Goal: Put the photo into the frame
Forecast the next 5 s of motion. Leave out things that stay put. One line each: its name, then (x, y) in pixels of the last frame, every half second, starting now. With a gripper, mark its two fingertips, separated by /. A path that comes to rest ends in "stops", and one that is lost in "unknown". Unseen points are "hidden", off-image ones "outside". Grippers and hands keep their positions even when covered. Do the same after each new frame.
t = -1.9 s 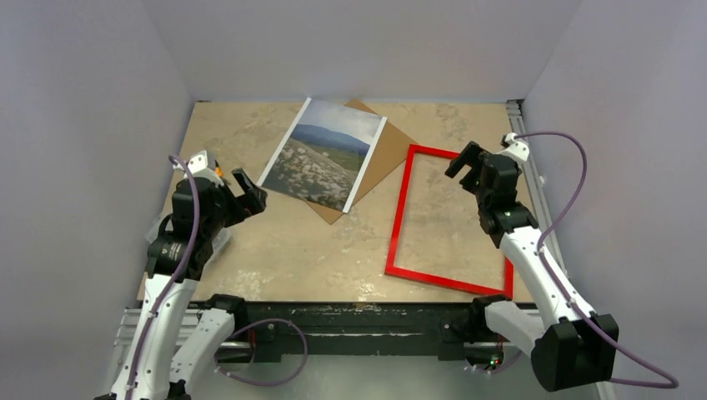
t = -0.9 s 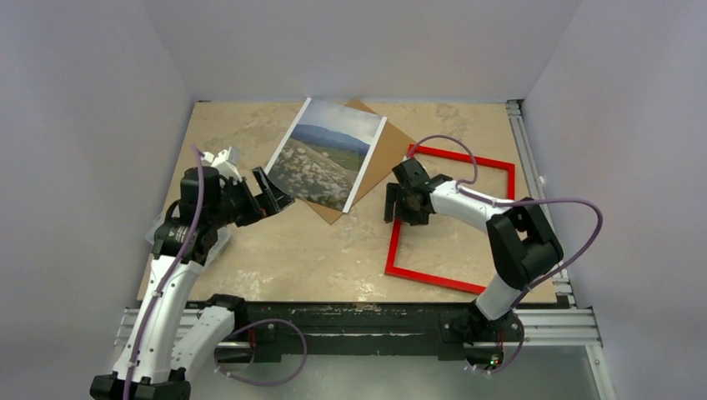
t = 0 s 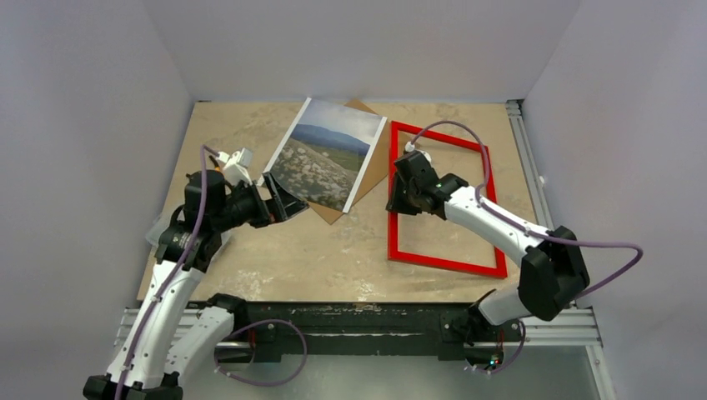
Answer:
red wooden picture frame: (444, 200) (431, 190) (426, 189) (421, 182) (414, 179) (401, 194) (398, 203) (399, 208) (400, 200) (399, 195) (394, 190)
robot's left gripper: (286, 209)/(307, 204) (342, 215)/(360, 211) (381, 218)/(392, 215) (384, 218)/(387, 217) (365, 214)/(368, 214) (346, 213)/(350, 213) (351, 215)/(355, 216) (352, 215)/(357, 216) (353, 216)/(358, 217) (337, 202)/(361, 208) (368, 208)/(379, 205)
robot's right gripper: (389, 207)/(394, 208) (382, 190)/(387, 192) (379, 187)/(384, 189) (379, 187)/(384, 189) (369, 169)/(394, 176) (369, 157)/(394, 163) (359, 159)/(378, 168) (359, 171)/(372, 181) (356, 171)/(358, 174) (351, 174)/(353, 177) (351, 168)/(353, 170)

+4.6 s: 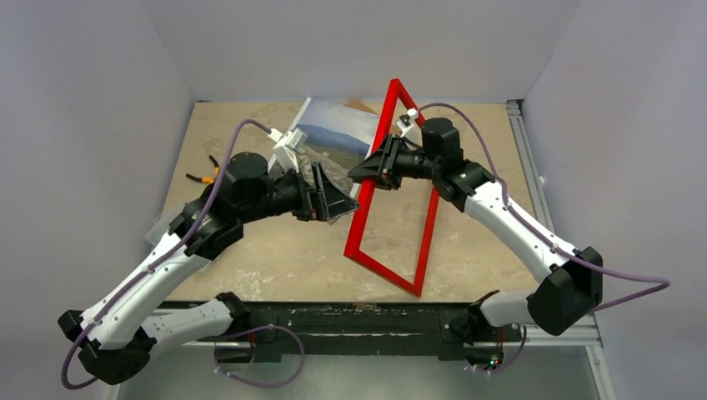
red wooden picture frame: (399, 194) (392, 188) (385, 181) (373, 181) (363, 194) (367, 187) (365, 177) (372, 178) (370, 190) (373, 201) (378, 202)
robot's left gripper: (338, 203)/(358, 204) (373, 206)/(380, 204) (378, 204)/(380, 203) (374, 206)/(377, 206) (384, 209)/(389, 208) (389, 212)/(394, 211) (392, 212)/(409, 212) (349, 198)/(373, 194) (309, 231)/(334, 229) (297, 240)/(317, 239) (319, 240)/(323, 240)
robot's right gripper: (350, 174)/(352, 177) (352, 165)/(353, 167) (355, 155)/(365, 168) (370, 153)/(395, 161) (385, 161)/(412, 167) (394, 178)/(410, 184) (393, 177)/(397, 179) (405, 180)/(408, 181) (412, 198)/(417, 199) (422, 205)/(427, 206) (429, 206)/(435, 206)

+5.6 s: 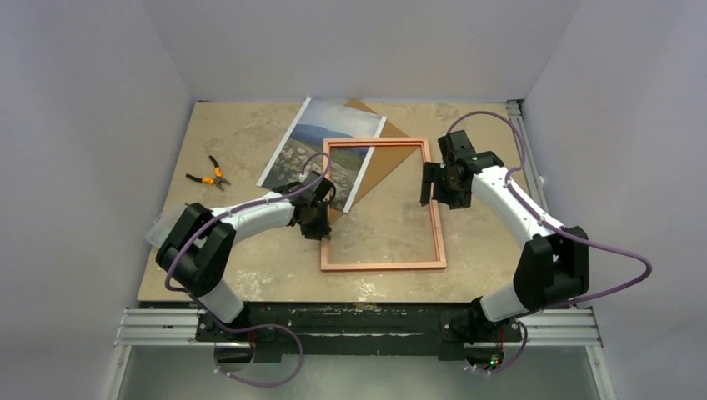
red wooden picture frame: (381, 203) (410, 208) (446, 213) (452, 207) stops
robot's left gripper: (325, 238)/(329, 237) (361, 237)/(365, 238) (389, 244)/(393, 243) (381, 240)/(404, 236) (313, 193)/(340, 187) (280, 199)/(310, 191) (288, 205)/(320, 198) (302, 217)/(328, 206) (292, 194)/(314, 184) (297, 186)/(306, 182) (309, 193)/(311, 192)
robot's right gripper: (424, 203)/(448, 206) (425, 196)/(451, 200) (427, 198)/(454, 202) (416, 204)/(441, 209) (395, 222)/(412, 221) (397, 219)/(400, 219) (387, 212)/(408, 212) (365, 192)/(387, 192) (345, 181)/(363, 185) (349, 174)/(365, 180) (345, 177)/(359, 184)

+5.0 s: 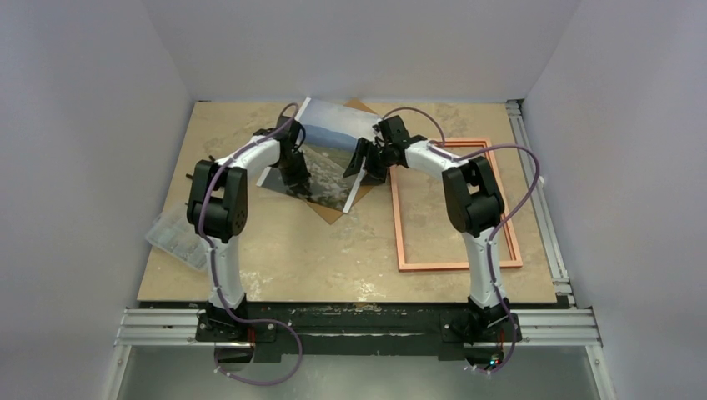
landscape photo: (324, 154) (324, 155) (325, 156) (325, 156) (325, 162) (326, 174) (327, 184) stops
brown backing board: (344, 160) (344, 161) (344, 162) (344, 162) (345, 167) (347, 177) (349, 186) stops
clear plastic sheet: (324, 154) (324, 155) (325, 156) (325, 156) (325, 162) (326, 174) (327, 184) stops
robot's left gripper: (308, 192)/(310, 192) (321, 209)/(321, 209) (301, 217)/(316, 208) (271, 184)/(294, 176) (259, 194)/(284, 181) (265, 214)/(291, 199) (263, 243)/(290, 226) (272, 255)/(292, 234) (277, 250)/(294, 230) (272, 239)/(288, 222) (272, 243)/(288, 225)
robot's right gripper: (345, 176)/(359, 183) (347, 197)/(360, 204) (342, 168)/(357, 172) (324, 180)/(340, 177) (333, 204)/(349, 198) (344, 222)/(360, 216) (349, 239)/(367, 233) (341, 219)/(359, 216) (345, 212)/(362, 212) stops

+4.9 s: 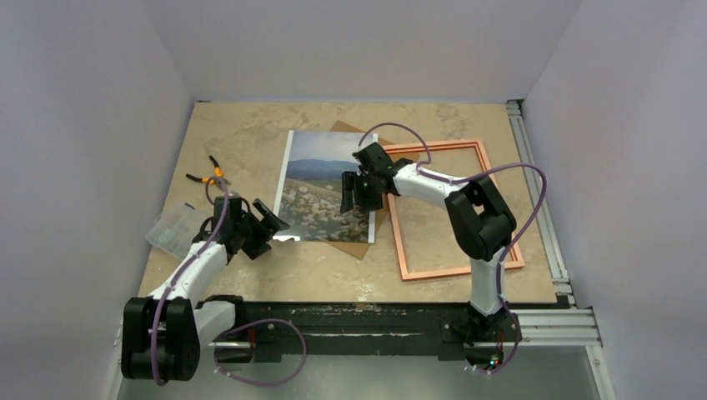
clear plastic sheet: (327, 186) (328, 184) (329, 183) (329, 183) (329, 183) (329, 183) (330, 183) (341, 189) (359, 203) (379, 222) (381, 225)
robot's left gripper: (271, 246)/(287, 228) (275, 237)/(290, 221) (278, 223)/(289, 211) (284, 231)/(294, 218) (285, 225)/(296, 211) (288, 227)/(289, 226) (285, 210)/(285, 210) (308, 212)/(308, 212) (335, 222)/(335, 222) (355, 258)/(355, 258) (325, 280)/(347, 272)
robot's right gripper: (343, 212)/(359, 212) (343, 212)/(359, 212) (342, 212)/(358, 212) (341, 213)/(356, 213) (340, 214)/(356, 214) (339, 218)/(355, 218) (348, 200)/(369, 202) (398, 182)/(418, 191) (409, 198)/(426, 210) (420, 196)/(441, 205) (417, 206)/(437, 215)

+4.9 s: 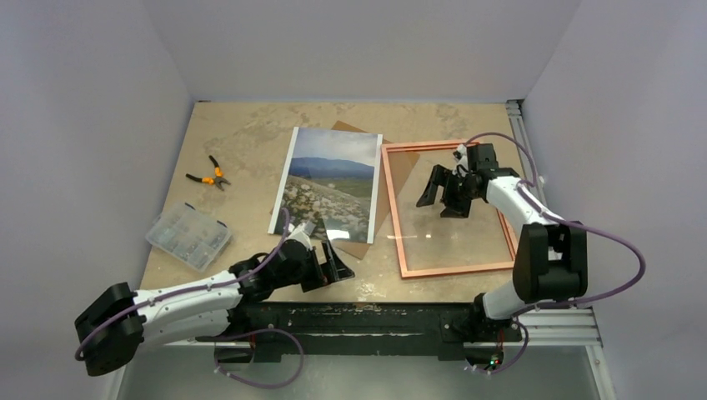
clear plastic sheet: (381, 225) (381, 225) (381, 225) (381, 225) (381, 225) (381, 225) (381, 224) (383, 218) (405, 193) (451, 181) (462, 181)
robot's left gripper: (332, 280)/(353, 273) (310, 262)/(325, 251) (322, 263)/(333, 256) (320, 262)/(330, 256) (313, 263)/(325, 257) (314, 262)/(325, 257) (314, 262)/(326, 257) (312, 262)/(330, 253) (323, 240)/(344, 232) (376, 223)/(400, 219) (386, 229)/(404, 227)
robot's right gripper: (419, 204)/(439, 214) (417, 197)/(437, 206) (404, 199)/(415, 207) (410, 214)/(410, 214) (412, 211)/(428, 220) (405, 212)/(415, 221) (402, 211)/(405, 215) (403, 209)/(403, 209) (425, 160)/(425, 160) (467, 141)/(467, 141) (481, 146)/(481, 146)

